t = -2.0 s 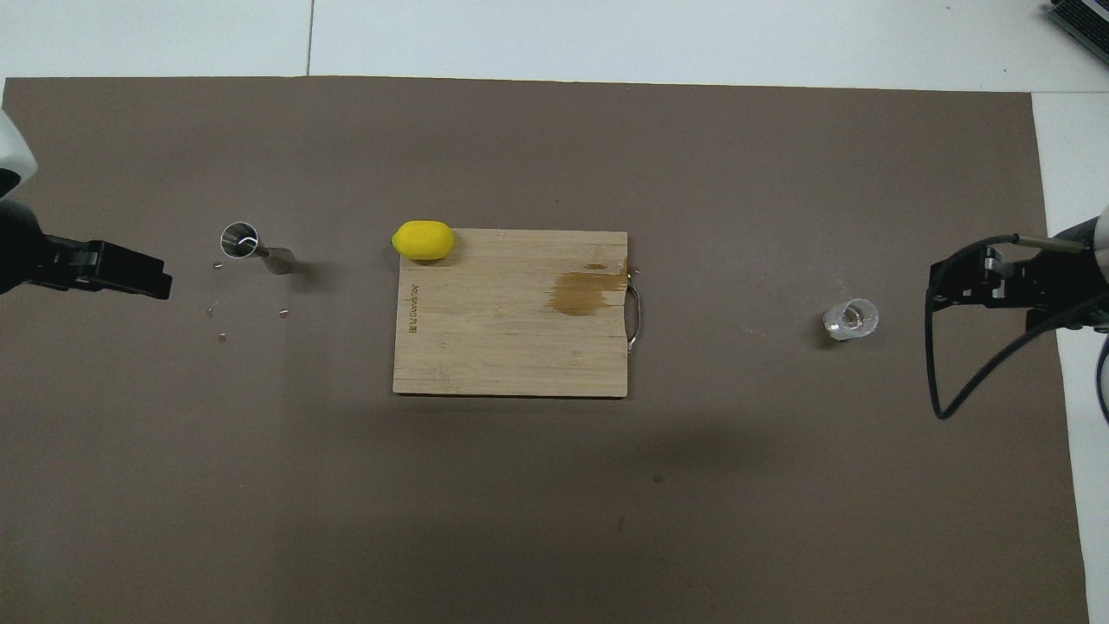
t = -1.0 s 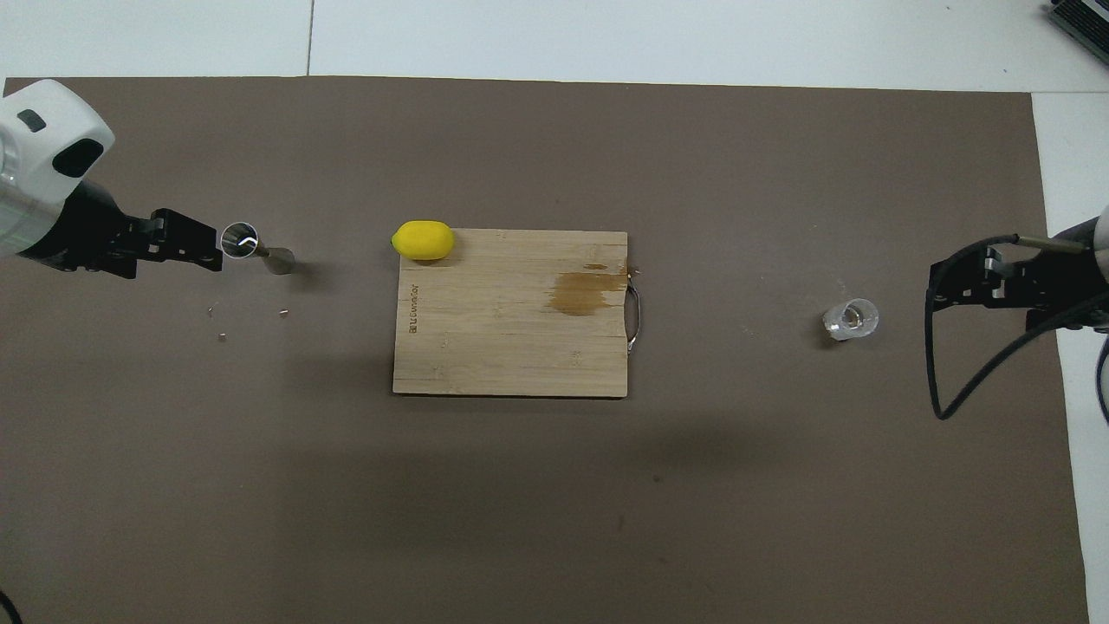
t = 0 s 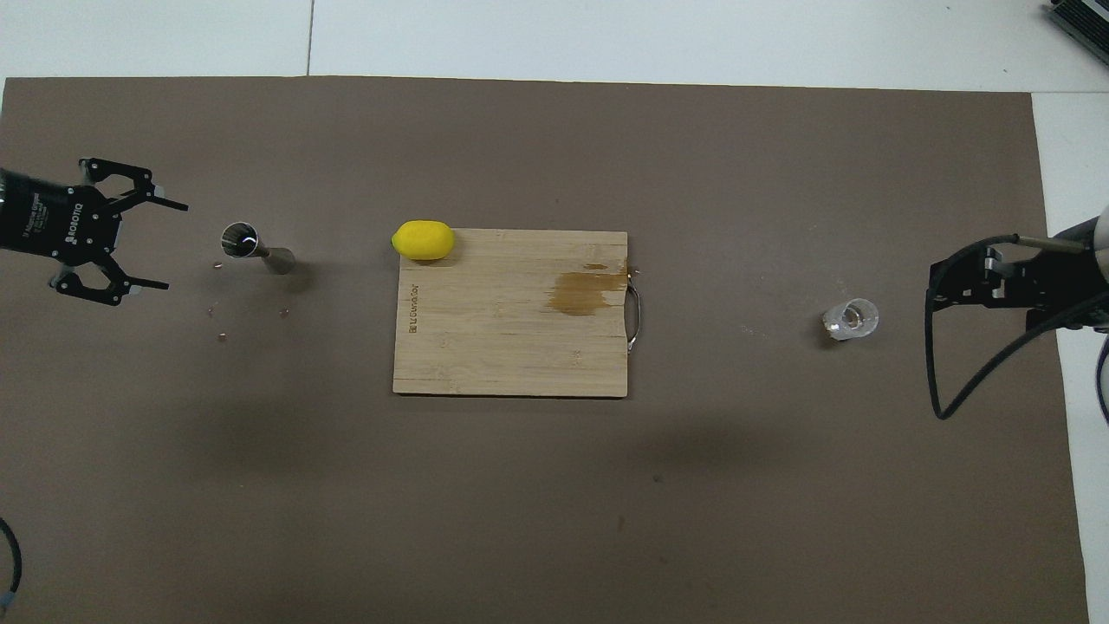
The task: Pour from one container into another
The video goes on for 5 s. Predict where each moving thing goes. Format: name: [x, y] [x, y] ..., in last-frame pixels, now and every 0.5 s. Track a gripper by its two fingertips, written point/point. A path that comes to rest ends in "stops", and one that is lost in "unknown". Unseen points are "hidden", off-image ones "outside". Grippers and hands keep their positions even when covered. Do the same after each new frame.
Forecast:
metal jigger: [255, 248] [255, 248] [255, 248] [255, 248] [255, 248] [255, 248] [259, 248] [284, 245] [367, 241] [505, 240] [550, 266]
robot's left gripper: [177, 203]/[170, 275] [195, 233]/[207, 296] [212, 232]/[229, 293] [222, 221]/[243, 280] [224, 210]/[249, 267] [232, 215]/[254, 263] [242, 225]/[256, 255] [266, 220]/[277, 253] [365, 218]/[372, 254] [506, 216]/[524, 250] [573, 265]/[594, 295]
robot's right gripper: [1027, 321]/[932, 301] [1027, 321]/[932, 301] [1027, 321]/[932, 301] [1027, 321]/[932, 301] [1027, 321]/[932, 301] [1027, 321]/[932, 301] [1024, 321]/[934, 300] [987, 334]/[921, 283] [992, 339]/[945, 264] [999, 339]/[964, 261] [966, 347]/[942, 276]

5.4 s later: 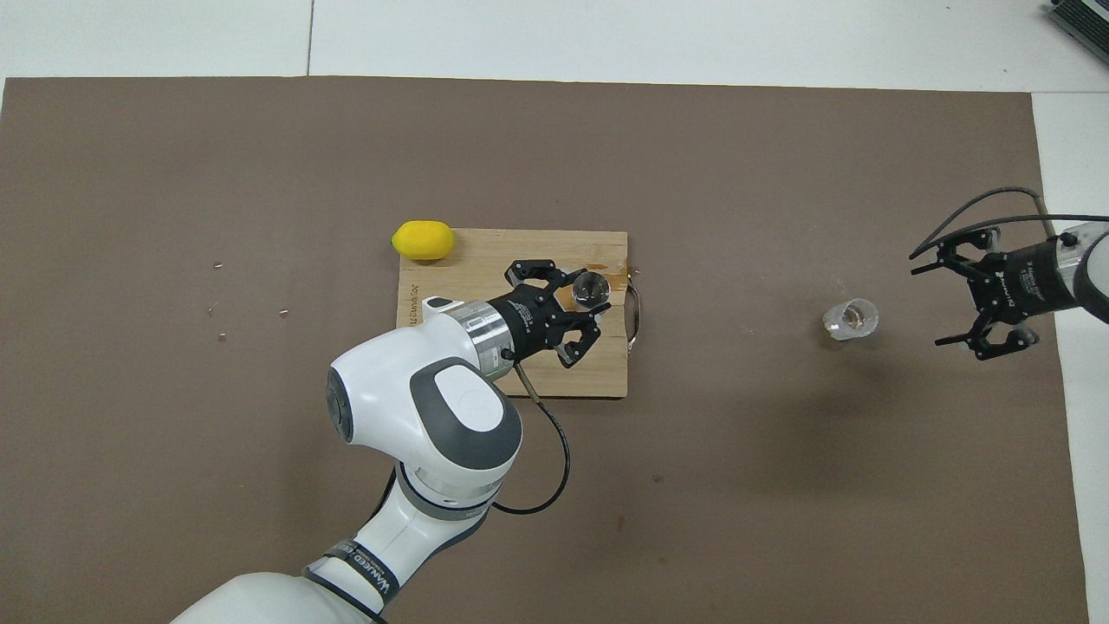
small clear glass: [849, 321] [849, 321] [849, 321] [849, 321] [849, 321] [849, 321] [849, 321] [849, 321] [849, 320] [850, 316] [831, 300]
robot's left gripper: [584, 271]/[604, 300] [586, 271]/[606, 300] [588, 272]/[608, 302] [587, 272]/[608, 303] [577, 262]/[614, 318] [598, 278]/[634, 340] [564, 249]/[592, 317] [525, 243]/[525, 318] [428, 214]/[400, 283] [335, 213]/[278, 257] [232, 245]/[159, 259]
robot's right gripper: [938, 337]/[915, 274] [908, 338]/[888, 279] [881, 343]/[863, 286] [874, 347]/[855, 290] [873, 346]/[855, 290] [871, 346]/[853, 289] [860, 347]/[841, 290] [857, 348]/[839, 291] [848, 336]/[839, 305] [850, 334]/[841, 303] [833, 317]/[824, 285]

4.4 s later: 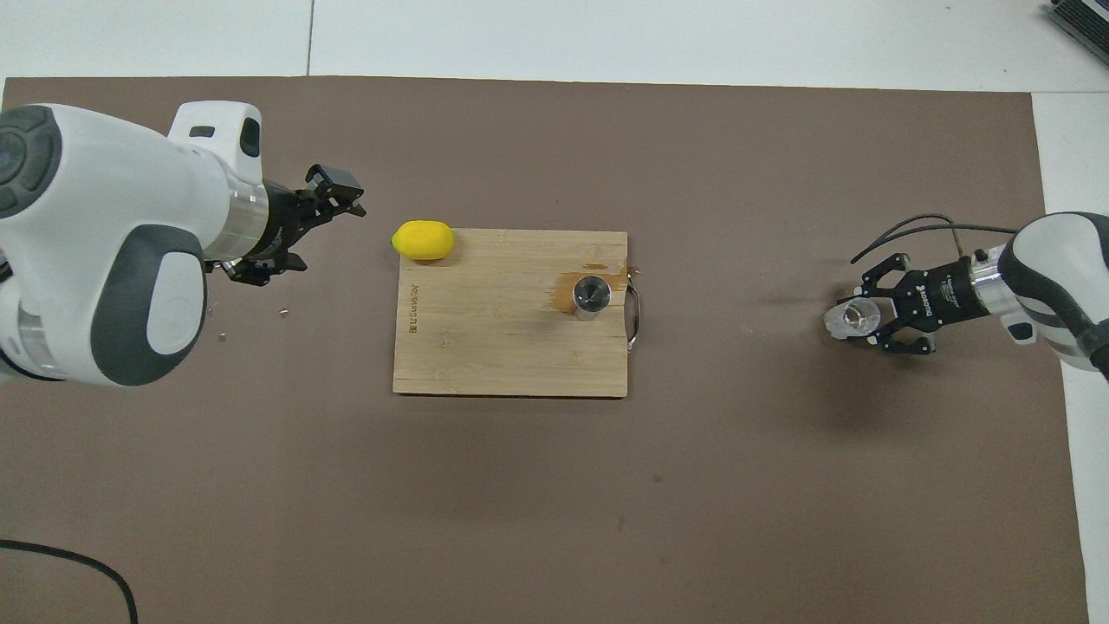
small clear glass: [851, 319] [844, 306] [785, 278] [718, 259] [658, 258] [638, 254] [628, 252] [622, 259] [620, 263] hidden hidden
robot's left gripper: [359, 207]/[307, 258] [254, 234]/[185, 256] [209, 282]/[126, 283] [176, 297]/[83, 294] [183, 303]/[90, 299] [161, 299]/[64, 295] stops
robot's right gripper: [849, 335]/[840, 304] [842, 323]/[834, 291] [792, 295]/[787, 261] [714, 278]/[711, 243] [657, 283]/[654, 247] [646, 269]/[641, 232] [640, 272]/[631, 236] [647, 270]/[636, 235] [639, 275]/[625, 240] stops

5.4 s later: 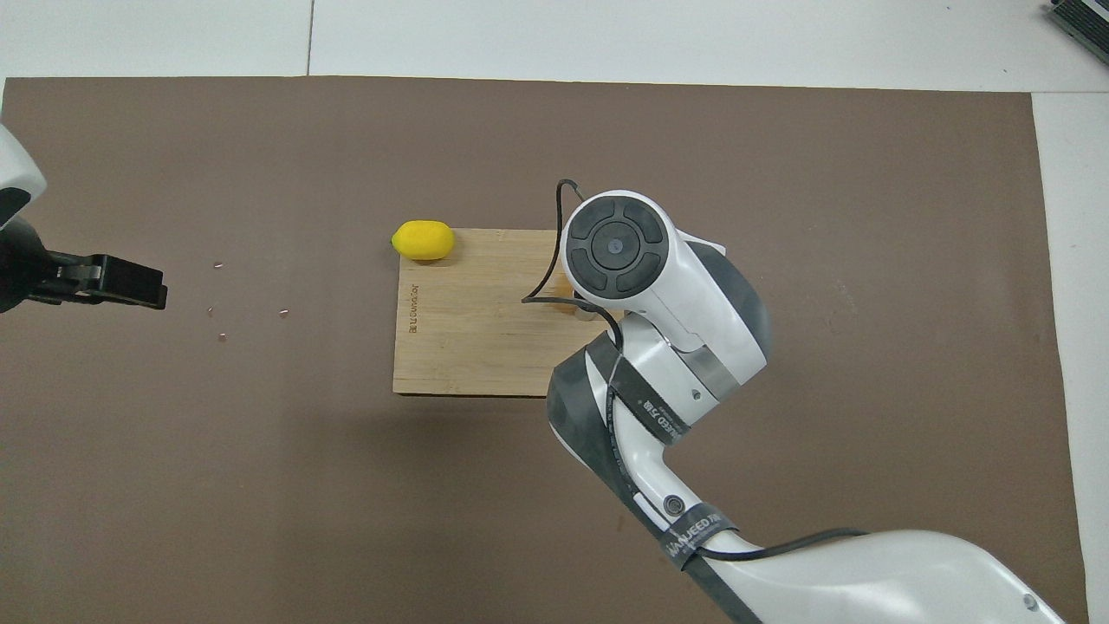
small clear glass: hidden hidden hidden hidden hidden hidden hidden [643, 268] [710, 263] [780, 286] [828, 311]
robot's right gripper: [640, 280]/[621, 248] [643, 280]/[623, 249] [644, 281]/[623, 250] [645, 284]/[623, 253] [642, 287]/[621, 256] [635, 291]/[616, 259] [640, 289]/[624, 255] [653, 282]/[644, 246] [712, 278]/[707, 243] [778, 305]/[773, 272] [832, 329]/[825, 297]

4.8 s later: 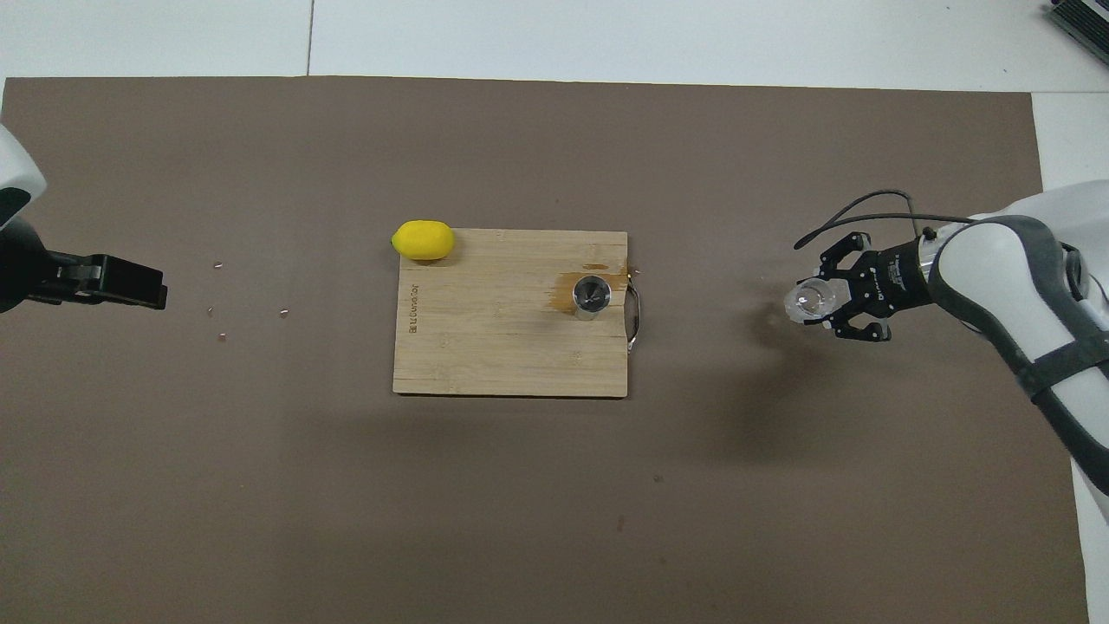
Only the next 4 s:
small clear glass: [809, 302] [844, 321] stops
robot's right gripper: [811, 320]/[804, 288] [845, 338]/[838, 307] [854, 348]/[841, 293] [911, 346]/[887, 286] [912, 354]/[850, 328] [898, 322]/[826, 308] [1003, 285]/[912, 267] [1045, 300]/[946, 281] [1031, 308]/[934, 291]

